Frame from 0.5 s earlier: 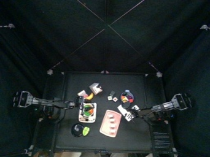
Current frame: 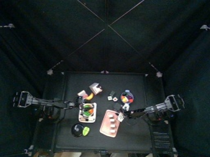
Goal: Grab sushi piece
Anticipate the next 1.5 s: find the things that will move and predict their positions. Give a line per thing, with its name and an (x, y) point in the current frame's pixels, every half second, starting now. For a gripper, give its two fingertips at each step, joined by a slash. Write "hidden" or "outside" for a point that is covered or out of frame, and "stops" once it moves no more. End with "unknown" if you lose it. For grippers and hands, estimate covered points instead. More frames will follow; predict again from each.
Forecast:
right gripper: (116, 119)/(121, 111) (111, 124)/(114, 116) stops

